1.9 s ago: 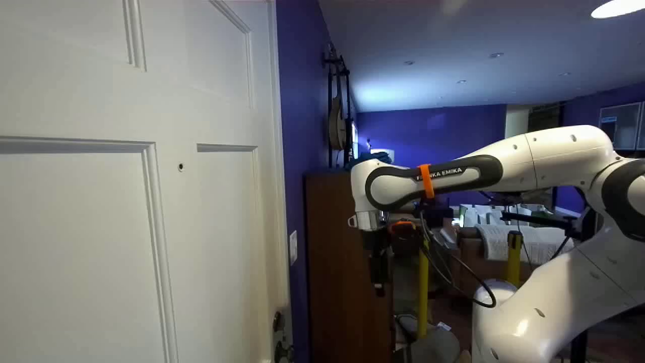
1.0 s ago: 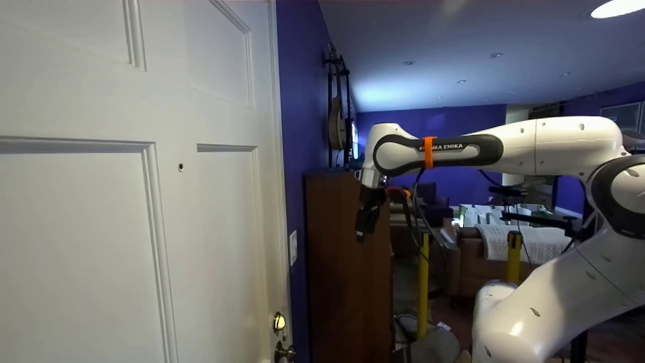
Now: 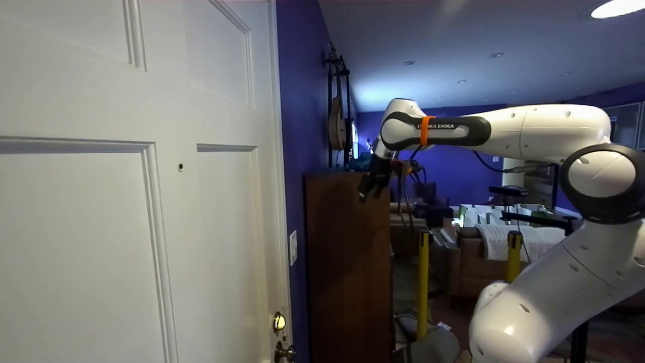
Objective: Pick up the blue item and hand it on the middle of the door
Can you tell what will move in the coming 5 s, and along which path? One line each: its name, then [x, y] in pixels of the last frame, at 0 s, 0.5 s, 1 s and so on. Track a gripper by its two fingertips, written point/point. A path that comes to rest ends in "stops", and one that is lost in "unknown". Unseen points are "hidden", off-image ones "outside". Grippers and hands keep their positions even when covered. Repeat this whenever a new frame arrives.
gripper: [376, 198]/[362, 202] [379, 172]/[370, 182] [379, 155]/[375, 165] [377, 149]/[372, 158] [380, 146]/[373, 155] [382, 145]/[374, 154] [378, 150]/[372, 160] [379, 155]/[374, 165] [378, 162]/[373, 170] [375, 167]/[373, 171] [372, 168]/[372, 169]

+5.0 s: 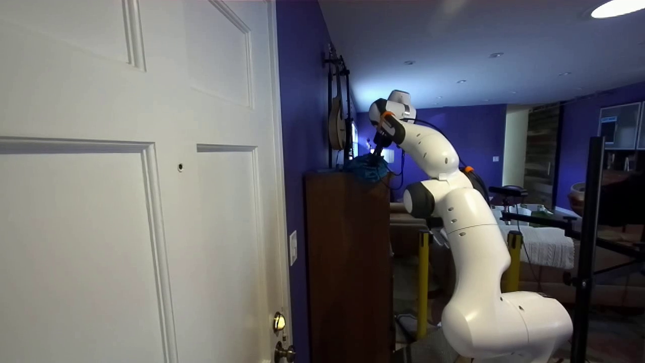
gripper: [372, 168]/[372, 169] [372, 168]/[370, 172] [375, 158]/[371, 165] [375, 152]/[369, 160] [371, 161]/[364, 168] [368, 167]/[364, 171] [366, 169]/[365, 171] [366, 168]/[366, 168] [366, 164]/[366, 164] [366, 159]/[366, 159] [369, 154]/[369, 154]

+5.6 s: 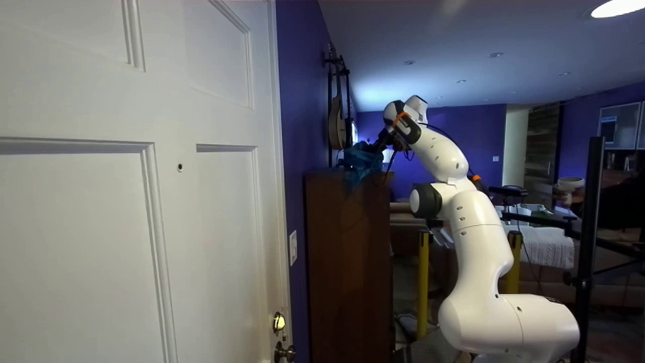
gripper: [368, 160]/[368, 160] [371, 158]/[366, 159] [371, 155]/[361, 156] [365, 163]/[356, 165] [365, 167]/[356, 172] [361, 170]/[358, 173] [359, 171]/[358, 172] [361, 163]/[361, 163] [358, 159]/[358, 160] [352, 163]/[353, 163] [353, 164]/[353, 164]

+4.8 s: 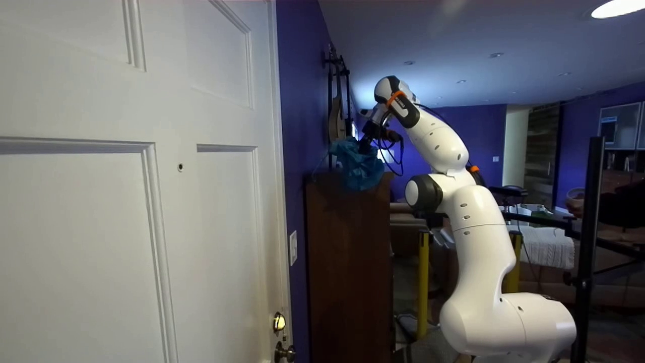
blue folding umbrella: [358, 164] [354, 166] [351, 167] [342, 159] [349, 167] [350, 179] [351, 192] [352, 202] [353, 211] [353, 228] [354, 244]
gripper: [353, 164]/[353, 164] [352, 166]/[352, 166] [346, 169]/[347, 169] [339, 159]/[339, 159] [345, 167]/[345, 167] [352, 175]/[352, 175] [350, 190]/[351, 189] [349, 205]/[349, 204] [349, 213]/[350, 212] [348, 218]/[348, 217] [347, 237]/[347, 237]

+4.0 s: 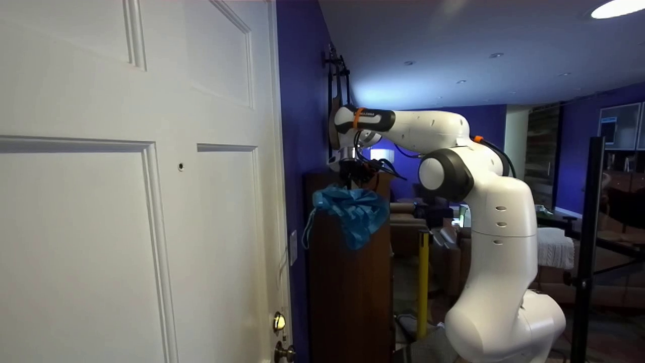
blue folding umbrella: [353, 211] [353, 228] [354, 244] [355, 262] [349, 281] [346, 291] [341, 300] [333, 310] [321, 319] [308, 330] [296, 338]
gripper: [349, 213]/[350, 212] [348, 218]/[348, 217] [347, 237]/[347, 237] [349, 263]/[350, 262] [343, 284]/[344, 283] [339, 293]/[340, 292] [337, 297]/[338, 296] [326, 313]/[327, 312] [313, 321]/[314, 319] [299, 336]/[300, 335] [287, 344]/[288, 343]

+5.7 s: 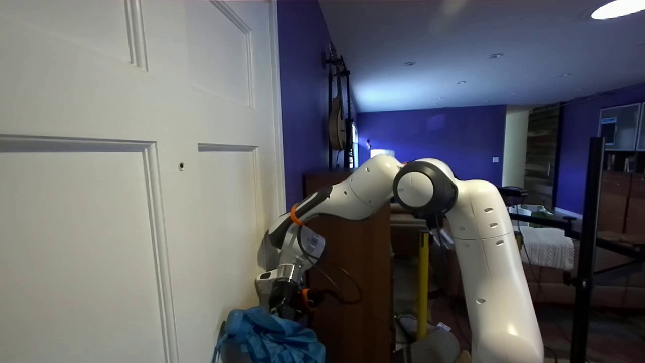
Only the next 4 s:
blue folding umbrella: [276, 348] [274, 355] [278, 360] [286, 362] [294, 362] hidden hidden hidden hidden
gripper: [269, 357]/[270, 356] outside outside outside outside outside [292, 344]/[299, 341] [293, 316]/[301, 315] [304, 292]/[315, 292]

